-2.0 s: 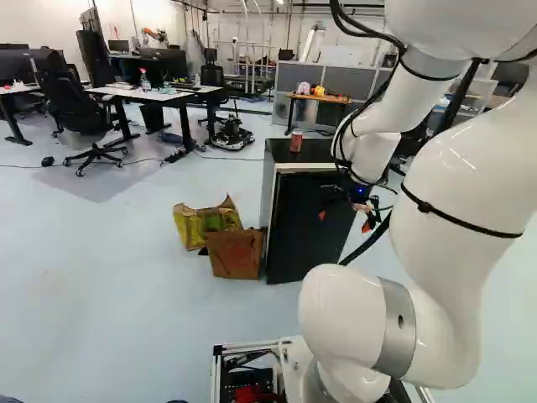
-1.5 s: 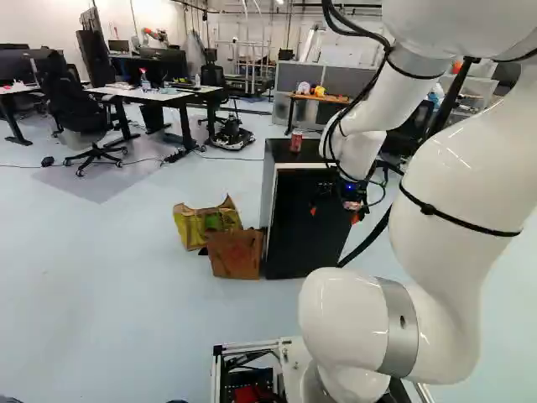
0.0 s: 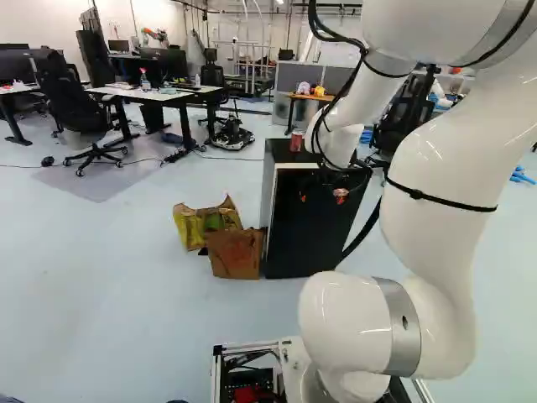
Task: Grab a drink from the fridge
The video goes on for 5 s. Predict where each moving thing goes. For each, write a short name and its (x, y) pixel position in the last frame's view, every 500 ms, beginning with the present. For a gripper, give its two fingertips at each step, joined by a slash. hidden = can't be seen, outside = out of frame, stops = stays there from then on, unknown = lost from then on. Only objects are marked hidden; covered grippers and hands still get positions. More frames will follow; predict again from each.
robot's right gripper: (304, 199)/(337, 201) (302, 196)/(334, 197) (299, 193)/(330, 192) (296, 189)/(326, 188) (295, 188)/(325, 187) (295, 184)/(324, 183) (296, 188)/(326, 187) (297, 193)/(328, 193) (295, 189)/(327, 188) (292, 175)/(324, 174) (291, 158)/(322, 157)

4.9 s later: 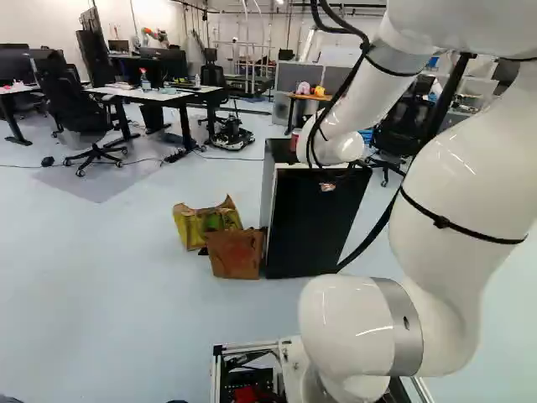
robot's right gripper: (291, 161)/(323, 160) (289, 146)/(319, 145) (288, 138)/(316, 138) (288, 138)/(315, 138) (286, 140)/(312, 139) (286, 137)/(311, 137) (286, 136)/(310, 138) (289, 136)/(306, 137) (293, 133)/(303, 134) (294, 126)/(304, 127) (294, 126)/(304, 127)

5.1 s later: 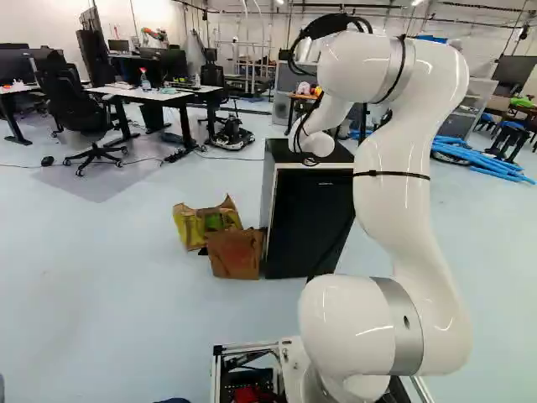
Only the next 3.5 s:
robot's right gripper: (294, 126)/(304, 127) (292, 127)/(302, 128) (290, 130)/(301, 131) (287, 137)/(299, 137) (285, 150)/(298, 150) (285, 164)/(298, 164) (285, 175)/(298, 175) (285, 180)/(299, 180)

